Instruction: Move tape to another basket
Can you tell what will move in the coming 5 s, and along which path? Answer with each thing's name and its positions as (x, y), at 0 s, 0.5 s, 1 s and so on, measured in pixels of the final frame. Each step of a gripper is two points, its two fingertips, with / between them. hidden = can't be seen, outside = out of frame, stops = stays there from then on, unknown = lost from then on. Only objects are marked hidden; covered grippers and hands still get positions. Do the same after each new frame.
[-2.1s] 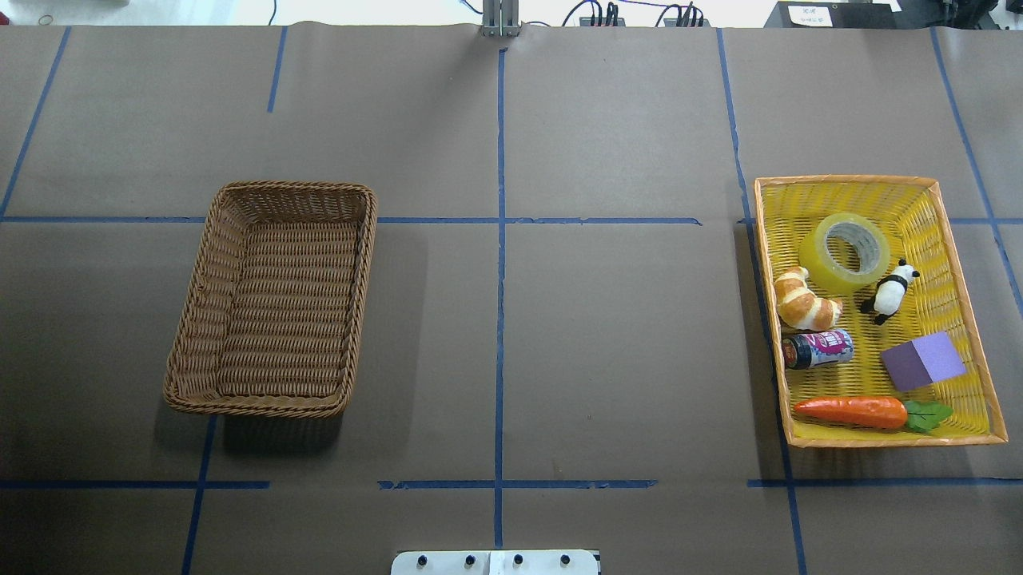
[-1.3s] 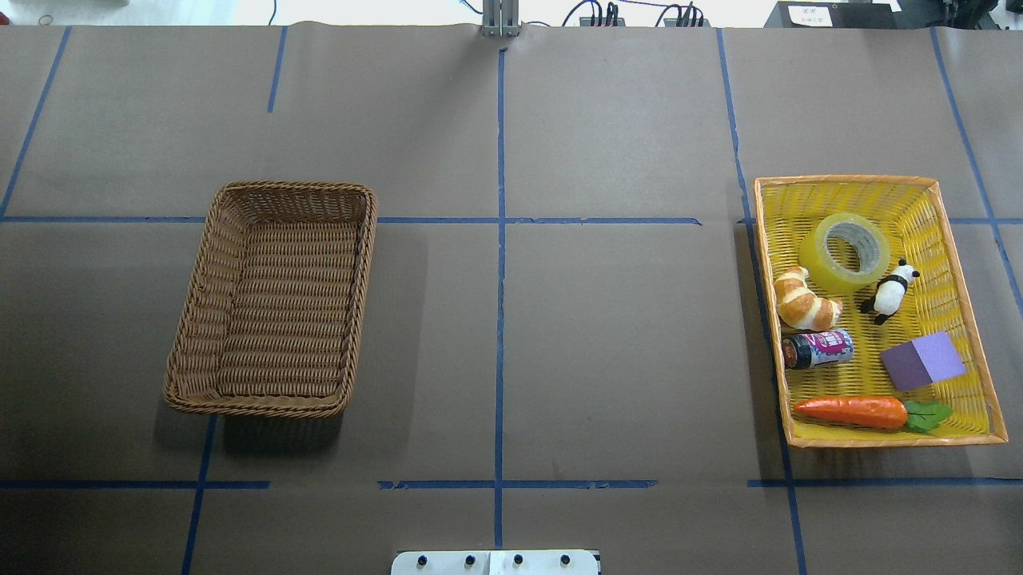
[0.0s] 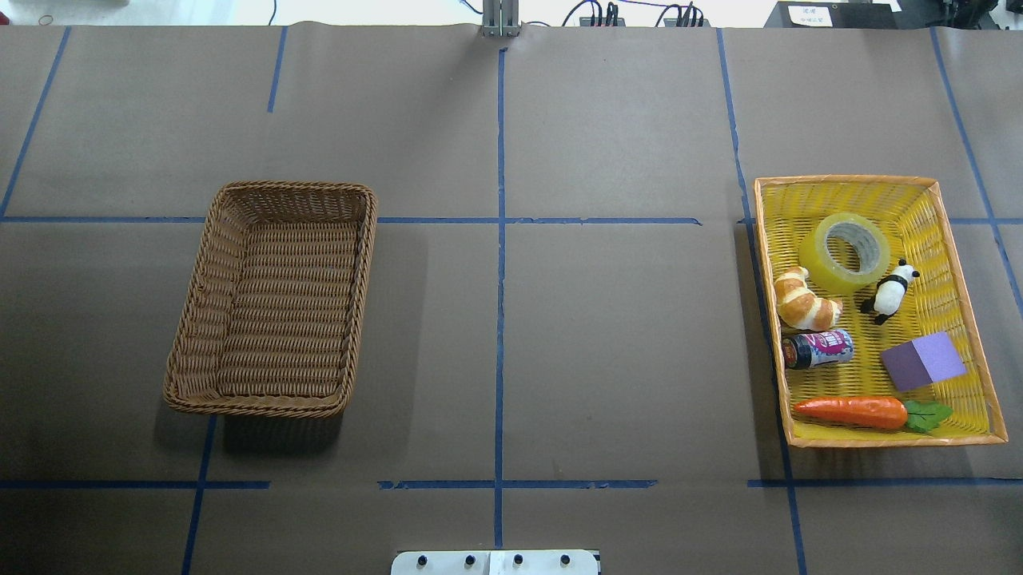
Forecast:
yellow tape roll: (846, 252) (846, 252) (846, 252) (846, 252) (846, 252) (846, 252) (846, 252) (847, 248) (856, 230) (833, 194) (791, 161)
robot's right gripper: outside outside outside (942, 173)/(1003, 179) (884, 200)/(943, 201) (854, 230)/(912, 227) (843, 248)/(900, 245) (852, 253)/(883, 251) (873, 234)/(886, 233) (884, 190)/(897, 191) (831, 161)/(843, 163)

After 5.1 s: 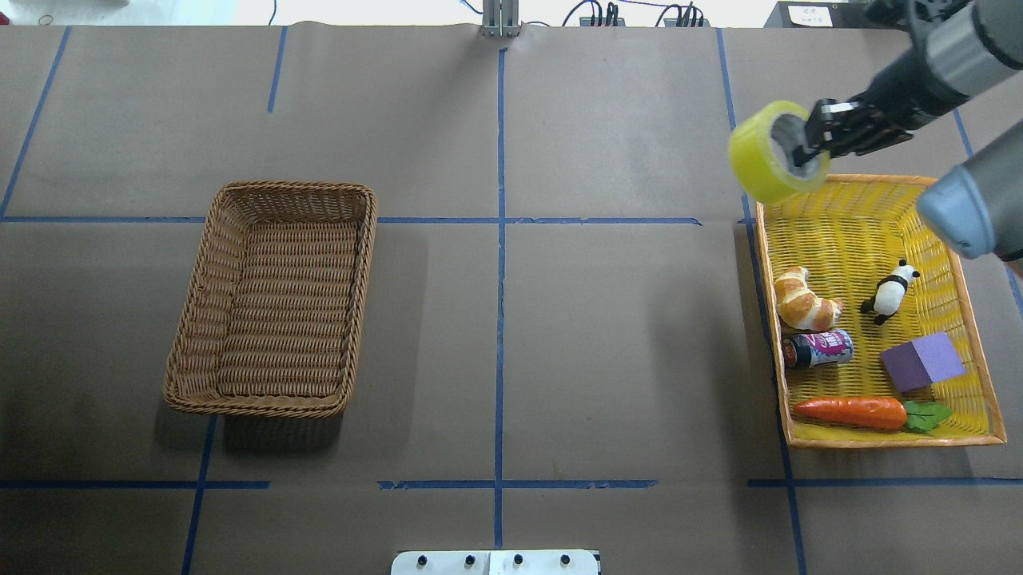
yellow tape roll: (778, 152) (732, 182) (685, 213) (649, 237) (599, 259) (543, 284) (510, 310) (476, 335) (461, 346) (447, 349) (433, 351)
robot's left gripper: outside outside (81, 209)/(130, 191) (186, 217)/(216, 174) (268, 221)/(280, 155) (343, 238)/(343, 156) (375, 273)/(376, 188) (404, 312)/(409, 226) (410, 319)/(416, 233) (422, 332)/(430, 246) (430, 334)/(437, 248)
robot's right gripper: (795, 162)/(807, 164) (690, 197)/(703, 201) (678, 236)/(689, 241) (662, 254)/(670, 262) (611, 272)/(616, 282) (521, 307)/(526, 318) (490, 330)/(496, 341) (479, 351)/(485, 362) (462, 365)/(468, 376) (447, 363)/(453, 373) (441, 368)/(447, 378)

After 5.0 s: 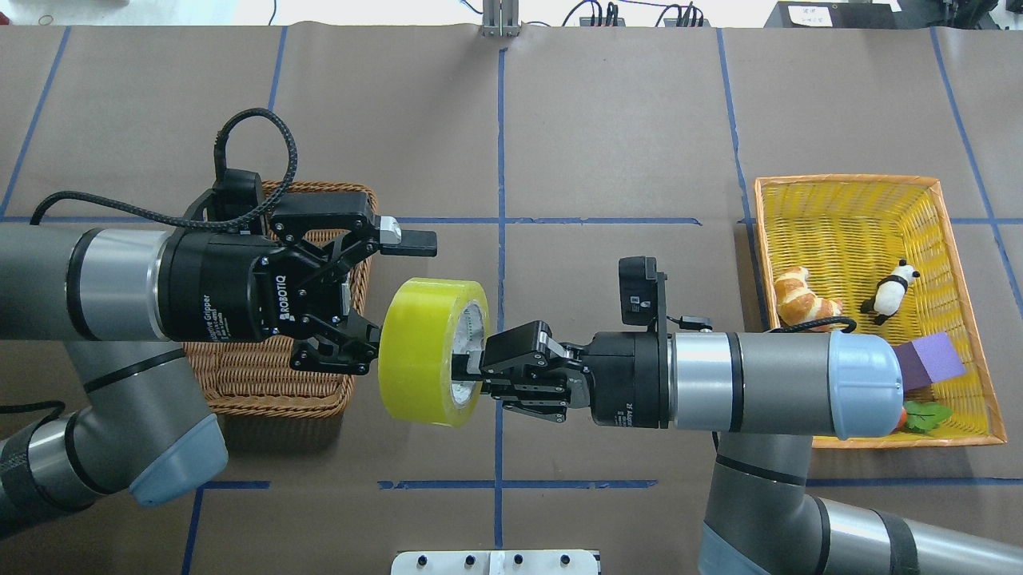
yellow tape roll: (433, 351) (430, 345) (429, 343) (418, 333) (377, 292) (350, 267) (324, 270) (290, 281) (275, 288) (279, 292) (282, 296)
robot's left gripper: (430, 334)/(437, 248) (435, 333)/(442, 254) (451, 309)/(454, 289) (446, 309)/(449, 289) (397, 252)/(399, 232) (379, 242)/(387, 227) (360, 255)/(371, 246) (320, 271)/(332, 267) (298, 295)/(311, 294) (263, 298)/(305, 298) (180, 283)/(245, 293)
robot's right gripper: (441, 368)/(447, 378) (440, 369)/(447, 379) (439, 360)/(455, 388) (443, 347)/(469, 393) (469, 305)/(495, 353) (551, 202)/(595, 245) (645, 154)/(704, 174) (755, 169)/(822, 160) (842, 168)/(908, 156) (899, 178)/(964, 166) (1015, 207)/outside

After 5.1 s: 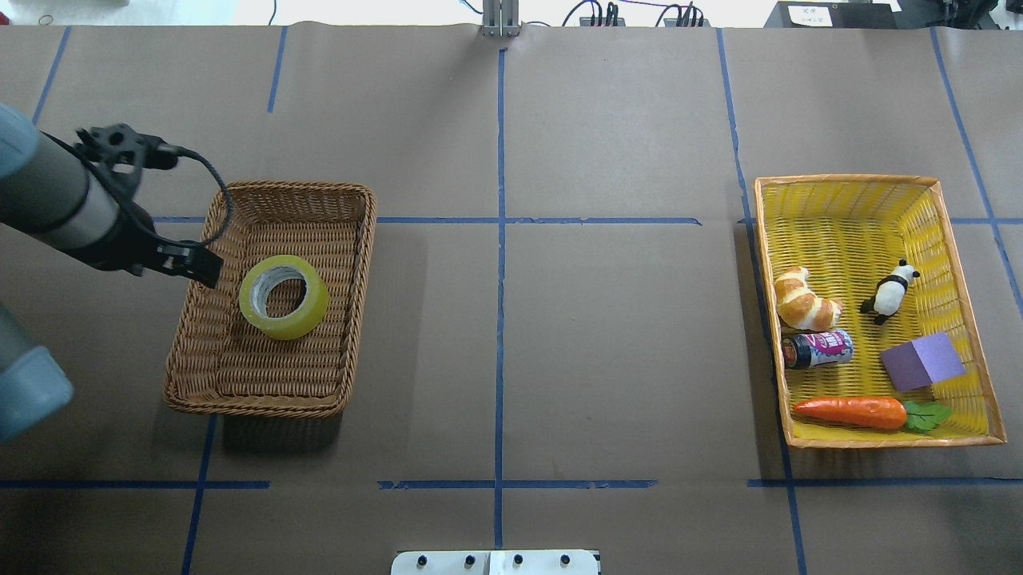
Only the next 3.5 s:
robot's left gripper: (147, 270)/(214, 282) (11, 234)/(79, 245) outside outside outside stops

